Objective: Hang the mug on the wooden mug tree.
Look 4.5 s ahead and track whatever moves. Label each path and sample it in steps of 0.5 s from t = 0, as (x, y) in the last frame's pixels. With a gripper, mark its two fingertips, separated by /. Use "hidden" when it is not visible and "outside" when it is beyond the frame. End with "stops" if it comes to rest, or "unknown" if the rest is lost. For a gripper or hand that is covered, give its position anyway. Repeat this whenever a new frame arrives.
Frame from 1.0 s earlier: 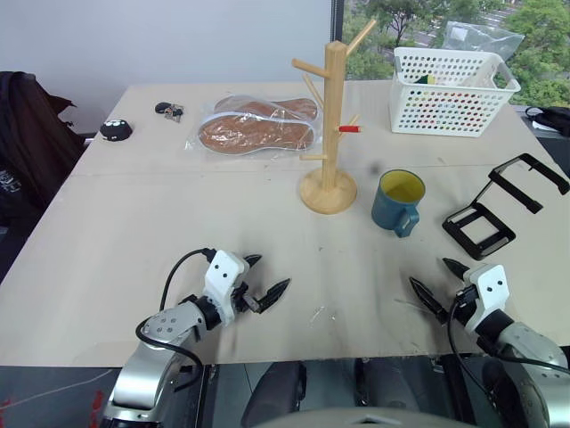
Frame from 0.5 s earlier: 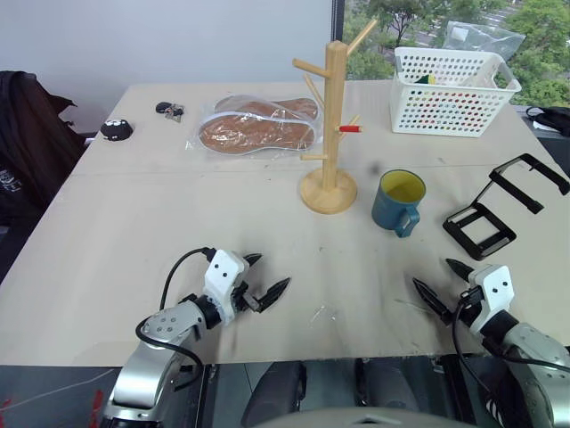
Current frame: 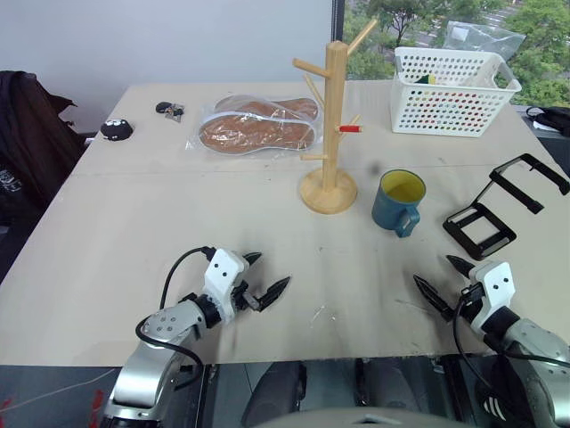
blue mug with yellow interior: (398, 202) (398, 202) (400, 199) (398, 197) (395, 195) (373, 165) (353, 168) (367, 157) (352, 153) (346, 158)
left gripper: (262, 252)/(290, 276) (273, 237)/(298, 266) (284, 212)/(306, 250) (287, 208)/(310, 245) (288, 204)/(313, 240) (259, 183)/(295, 207) (262, 177)/(299, 207) (266, 170)/(304, 202) stops
right gripper: (446, 255)/(413, 276) (431, 226)/(395, 239) (420, 217)/(405, 221) (421, 202)/(411, 207) (425, 185)/(418, 190) (387, 128)/(386, 136) (362, 129)/(362, 136) (378, 117)/(377, 125) (361, 115)/(362, 123) (378, 82)/(367, 135)

